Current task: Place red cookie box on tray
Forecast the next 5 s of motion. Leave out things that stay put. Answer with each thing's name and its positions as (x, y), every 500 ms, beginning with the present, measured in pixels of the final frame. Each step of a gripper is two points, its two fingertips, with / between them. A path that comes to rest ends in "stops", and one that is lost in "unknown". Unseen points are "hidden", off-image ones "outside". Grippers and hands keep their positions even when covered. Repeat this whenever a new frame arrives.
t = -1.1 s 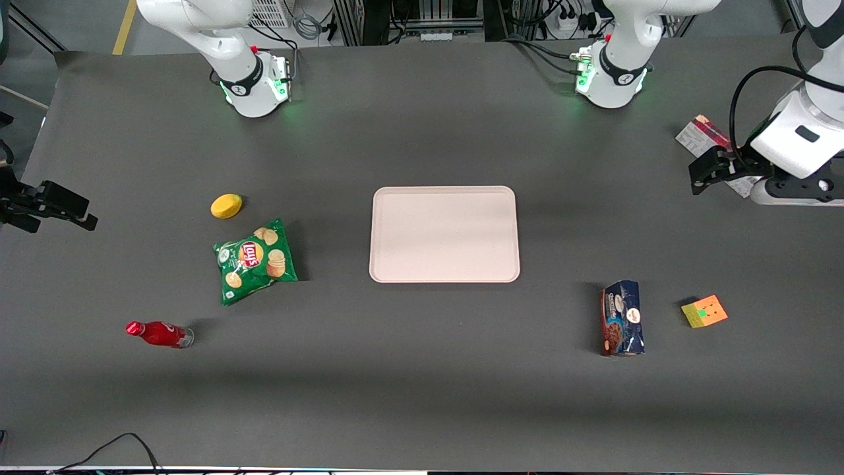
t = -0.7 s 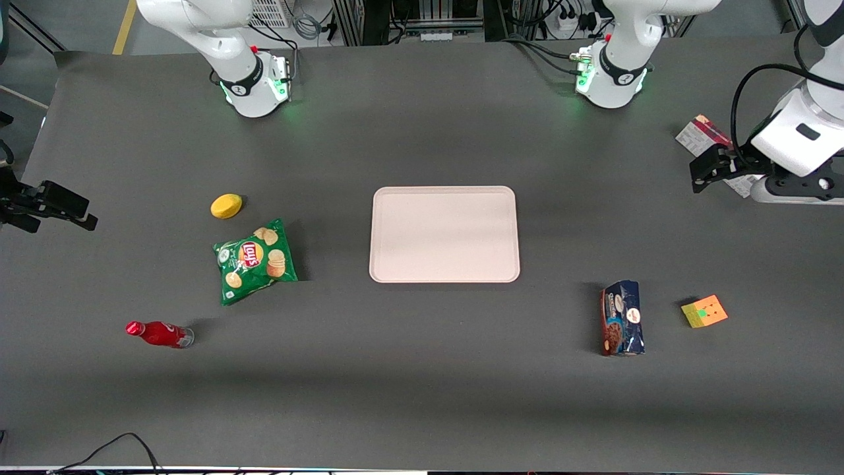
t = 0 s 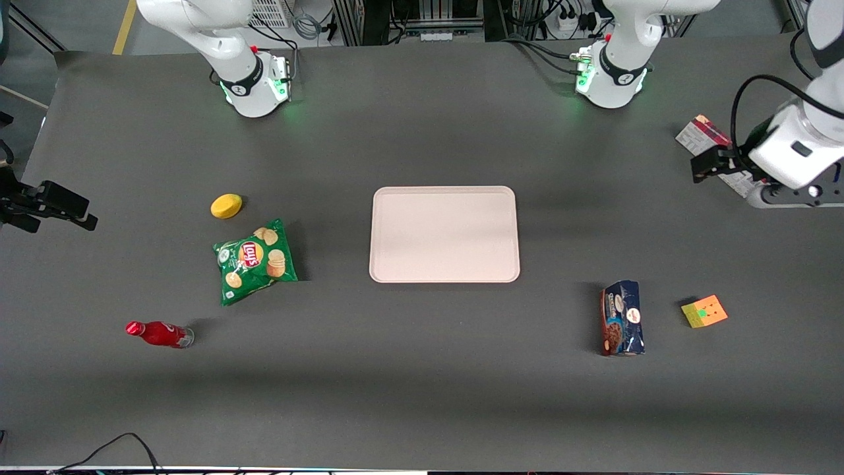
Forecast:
red cookie box: (725, 156) (725, 156) (725, 156) (725, 156) (725, 156) (725, 156) (725, 156) (725, 156) (727, 159) (735, 172) (703, 187)
gripper: (695, 178)/(750, 177) (735, 173)/(781, 159) (739, 149)/(776, 131) (745, 136)/(775, 117) (734, 143)/(761, 126) (729, 154)/(755, 137) (722, 160)/(747, 142) (717, 162)/(733, 150) (720, 162)/(727, 158) (732, 173)/(740, 170) (707, 192)/(718, 191)

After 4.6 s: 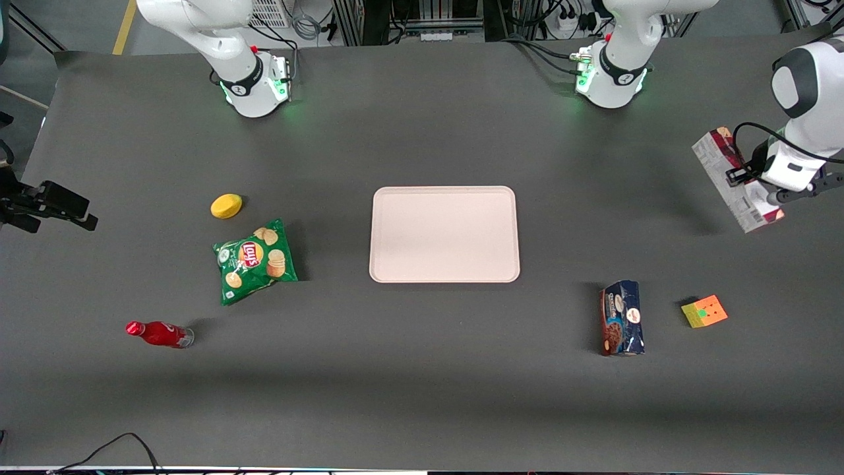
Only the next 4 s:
red cookie box: (738, 179) (691, 189) (590, 207) (549, 219) (510, 232) (501, 226) stops
gripper: (732, 181)/(741, 178) (688, 193)/(699, 192) (579, 209)/(589, 209) (523, 244)/(532, 244) (504, 234)/(513, 234) (493, 223)/(501, 223) (490, 225)/(499, 225) (490, 226)/(502, 227) (482, 229)/(518, 231)

